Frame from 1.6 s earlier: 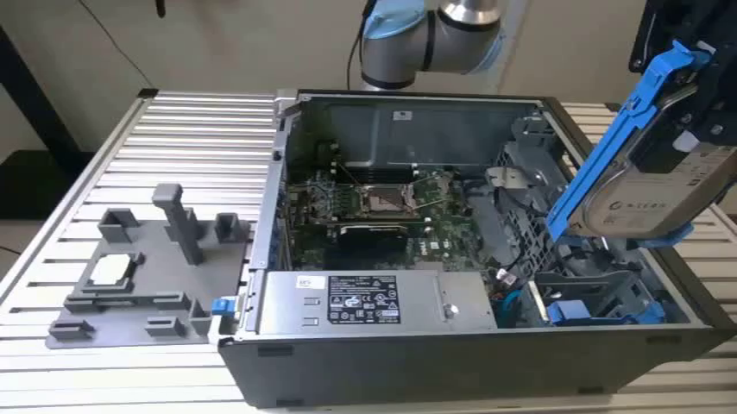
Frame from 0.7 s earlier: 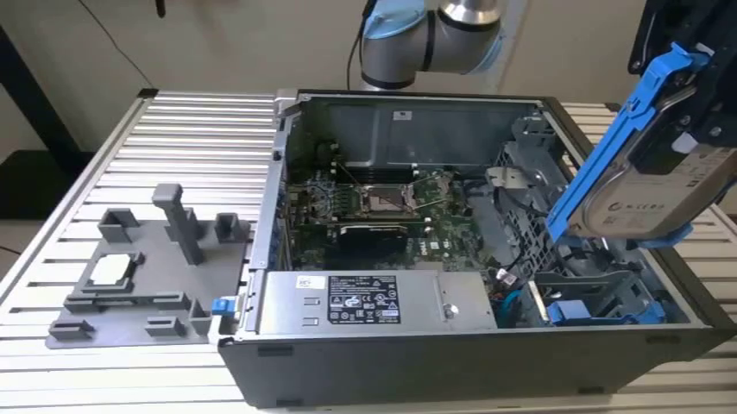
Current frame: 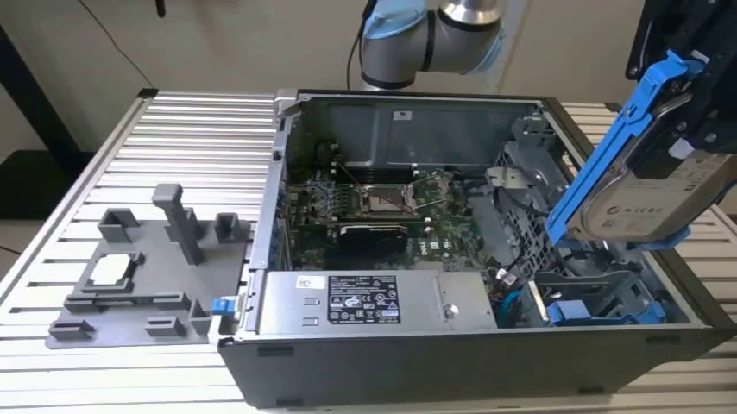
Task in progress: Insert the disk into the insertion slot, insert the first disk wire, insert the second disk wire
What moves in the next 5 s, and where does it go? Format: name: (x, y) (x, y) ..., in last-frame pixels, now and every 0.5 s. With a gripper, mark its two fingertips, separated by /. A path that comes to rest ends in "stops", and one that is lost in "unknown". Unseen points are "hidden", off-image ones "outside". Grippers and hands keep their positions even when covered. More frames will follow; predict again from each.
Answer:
hard disk in blue caddy: (671, 164) (668, 169) (666, 173) (664, 177) (663, 181) (661, 185) (659, 189) (657, 193) (655, 198) (653, 202) (650, 207)
gripper: (628, 154)/(647, 176) (626, 158)/(644, 180) (625, 161)/(643, 183) (623, 165)/(641, 186) (622, 169)/(639, 190) (621, 172)/(638, 194) (620, 176)/(637, 198) (620, 179)/(637, 201) (619, 183)/(636, 205) (617, 188)/(633, 210) (616, 193)/(633, 214)

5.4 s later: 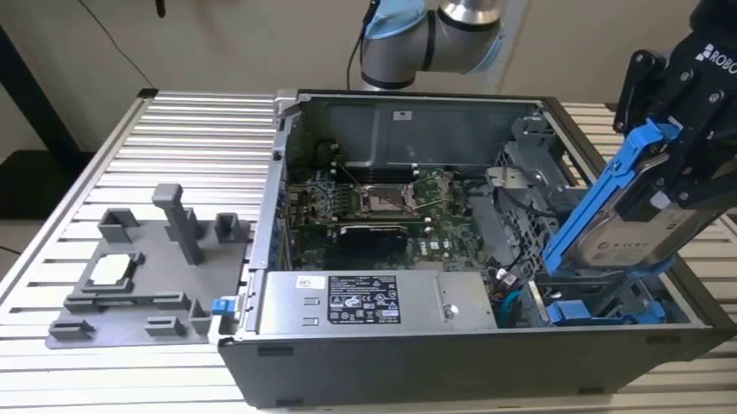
hard disk in blue caddy: (648, 210) (646, 215) (644, 220) (640, 225) (637, 231) (634, 235) (631, 240) (628, 246) (624, 251) (621, 256) (617, 261)
gripper: (617, 196)/(633, 218) (616, 202)/(632, 223) (614, 207)/(629, 228) (611, 212)/(626, 233) (609, 217)/(624, 238) (607, 221)/(622, 243) (605, 226)/(619, 247) (601, 232)/(615, 253) (596, 238)/(610, 259) (591, 244)/(604, 265) (587, 250)/(599, 271)

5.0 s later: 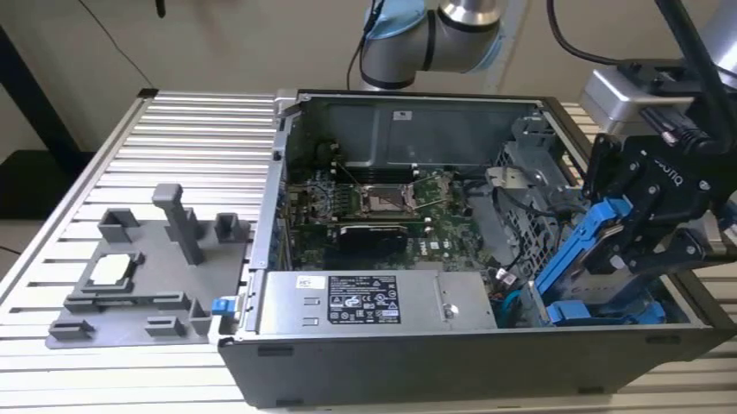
hard disk in blue caddy: (617, 261) (614, 266) (611, 271) (606, 278) (600, 287) (593, 295) (586, 304) stops
gripper: (587, 250)/(599, 271) (583, 256)/(595, 276) (579, 260)/(591, 281) (578, 262)/(589, 283) (577, 262)/(589, 283) (577, 257)/(592, 285) (580, 253)/(596, 281) (584, 251)/(600, 278) (599, 249)/(616, 276) (614, 246)/(632, 273) (624, 241)/(642, 268)

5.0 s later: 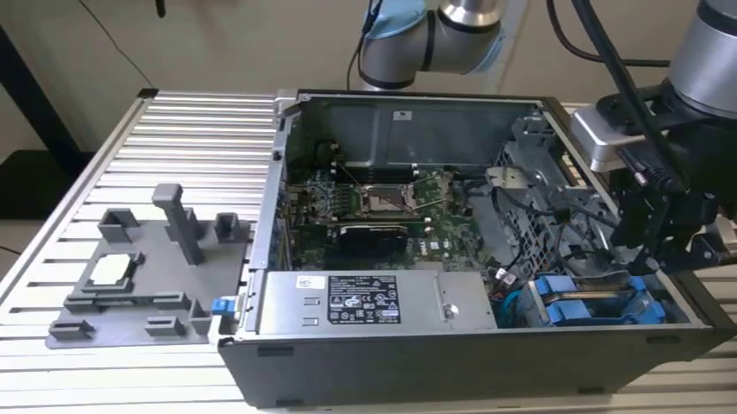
gripper: (624, 241)/(642, 268) (621, 237)/(639, 264) (620, 235)/(639, 261) (622, 235)/(641, 261) (625, 235)/(644, 261) (627, 234)/(646, 259) (624, 230)/(643, 256) (623, 228)/(642, 252) (624, 225)/(644, 250) stops

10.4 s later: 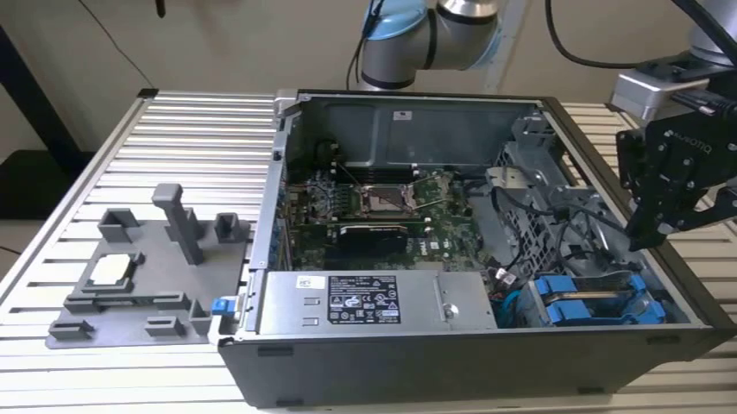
black disk wire: (582, 212) (582, 212) (582, 212) (582, 214) (581, 217) (581, 221) (584, 227) (584, 228) (582, 226) stops
gripper: (637, 233)/(650, 244) (640, 235)/(647, 242) (640, 238)/(648, 244) (638, 244)/(645, 250) (633, 249)/(641, 255) (634, 258)/(642, 264) (640, 268)/(648, 275) (641, 271)/(648, 278) (634, 266)/(641, 273) (627, 257)/(633, 264) (625, 258)/(631, 265)

